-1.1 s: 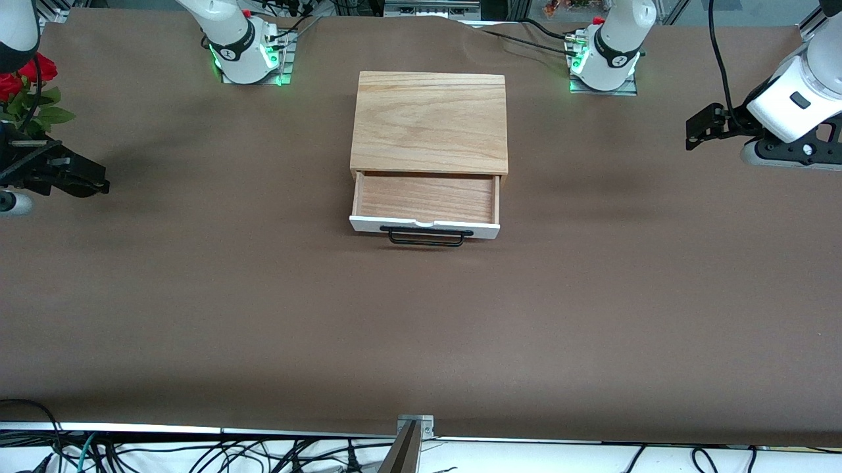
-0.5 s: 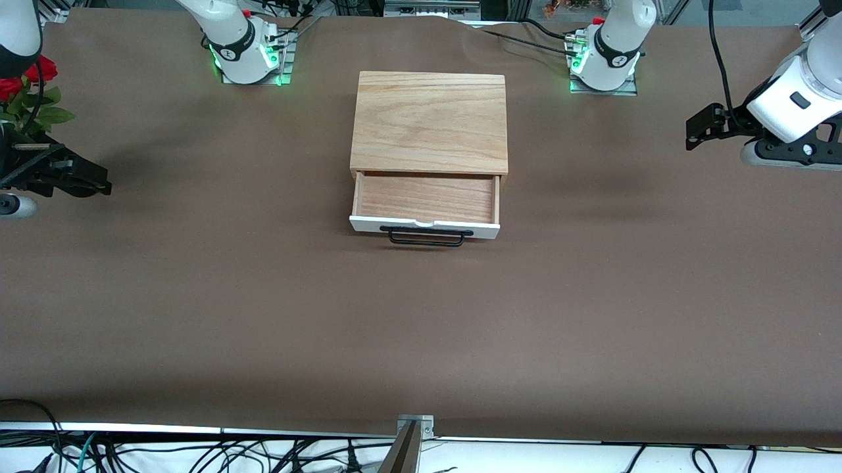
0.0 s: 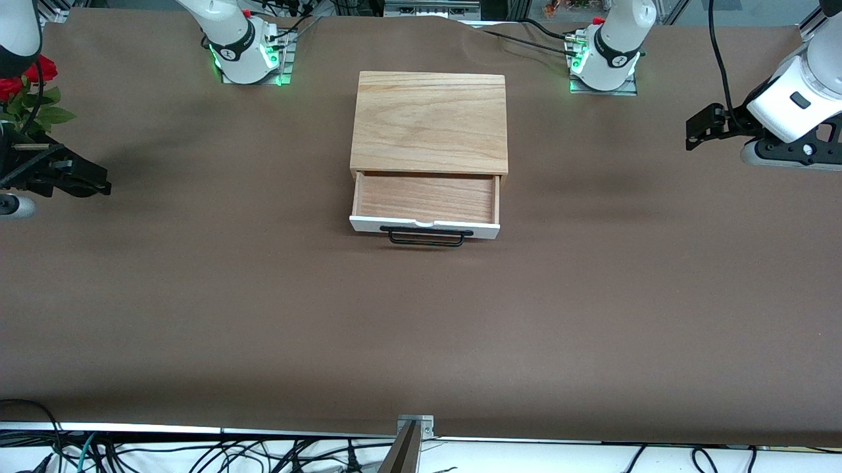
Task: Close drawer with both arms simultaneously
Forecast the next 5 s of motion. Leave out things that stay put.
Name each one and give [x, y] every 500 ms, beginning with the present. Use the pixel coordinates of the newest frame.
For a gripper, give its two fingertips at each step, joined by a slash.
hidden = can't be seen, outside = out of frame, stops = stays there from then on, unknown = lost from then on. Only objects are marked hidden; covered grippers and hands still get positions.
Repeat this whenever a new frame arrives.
robot's left gripper: [688, 145]/[742, 149] [682, 148]/[734, 153] [663, 158]/[712, 164] [660, 160]/[708, 168] [636, 179]/[682, 188] [554, 214]/[590, 223] [478, 241]/[509, 248] [454, 237]/[483, 241] [445, 234]/[473, 237] [444, 233]/[472, 236] [440, 224]/[468, 228]
robot's right gripper: [55, 193]/[108, 191] [55, 193]/[108, 191] [54, 193]/[107, 191] [54, 193]/[107, 191] [89, 208]/[140, 203] [202, 248]/[243, 237] [291, 264]/[327, 251] [340, 262]/[374, 248] [359, 251]/[392, 237] [366, 244]/[399, 230] [368, 235]/[401, 220]

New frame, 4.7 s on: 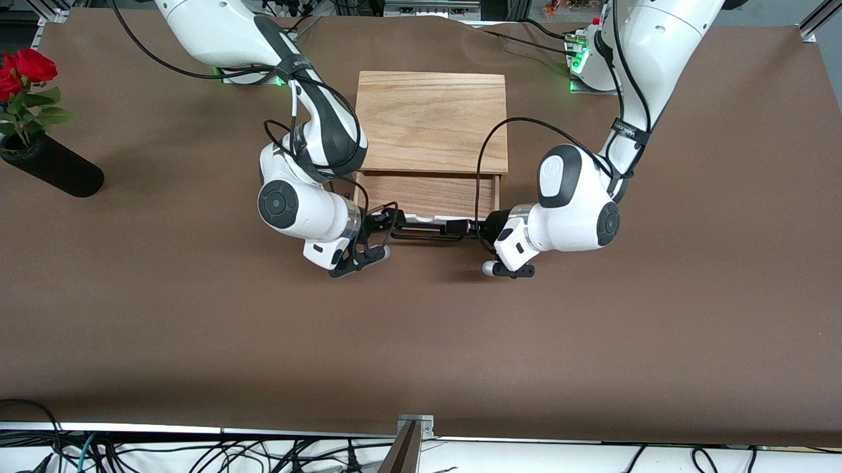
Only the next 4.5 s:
white-fronted wooden drawer: [426, 185] [428, 170] [429, 155] stops
robot's left gripper: [441, 230]/[469, 233] [439, 211]/[467, 215] [441, 190]/[469, 197] [443, 178]/[472, 186] [443, 177]/[472, 186] [470, 183]/[501, 195] [557, 199]/[597, 212] [653, 182]/[705, 190] [703, 155]/[760, 159] [698, 157]/[753, 161]
robot's right gripper: [367, 240]/[399, 226] [372, 224]/[405, 208] [376, 207]/[408, 191] [371, 194]/[403, 178] [371, 193]/[402, 177] [349, 220]/[382, 204] [277, 257]/[315, 243] [210, 265]/[253, 255] [67, 233]/[118, 232] [56, 205]/[117, 201]

